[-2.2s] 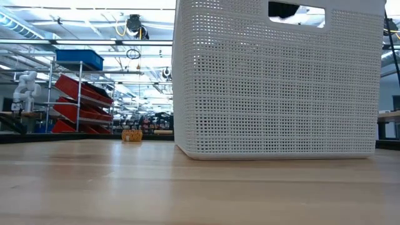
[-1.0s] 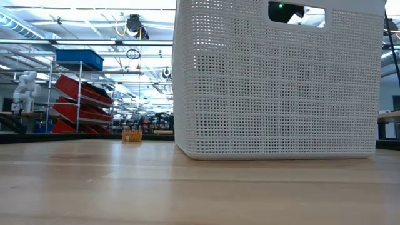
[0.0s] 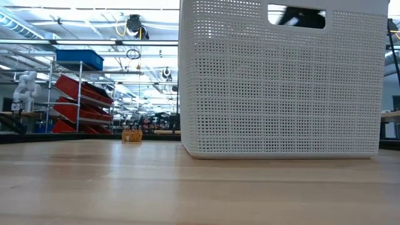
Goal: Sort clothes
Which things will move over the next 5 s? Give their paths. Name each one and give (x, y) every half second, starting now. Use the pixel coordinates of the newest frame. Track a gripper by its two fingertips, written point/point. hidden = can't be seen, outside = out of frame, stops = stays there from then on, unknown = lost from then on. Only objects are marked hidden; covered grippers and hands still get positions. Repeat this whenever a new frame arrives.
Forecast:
white perforated laundry basket: (282, 74) (280, 75) (278, 75) (275, 76) (270, 78) (269, 79) (269, 79) (268, 78) (265, 78) (257, 80) (249, 81)
robot's left gripper: outside outside outside (206, 12)/(214, 10) outside outside (121, 7)/outside (102, 21)/(100, 6) (100, 24)/(97, 10) (100, 24)/(97, 10) (95, 20)/(93, 7)
robot's right gripper: (264, 27)/(270, 37) (294, 49)/(303, 53) (296, 56)/(304, 59) (296, 56)/(304, 59) (289, 38)/(295, 44) outside/(319, 5) outside/(354, 15) outside outside outside/(394, 27) outside/(356, 15)

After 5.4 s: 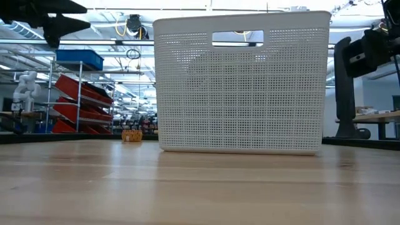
robot's left gripper: (91, 22)/(86, 9) (95, 40)/(91, 26) (99, 46)/(94, 32) (99, 52)/(92, 39) stops
robot's right gripper: outside/(364, 38) outside/(362, 39) outside/(362, 38) (390, 24)/(354, 42) stops

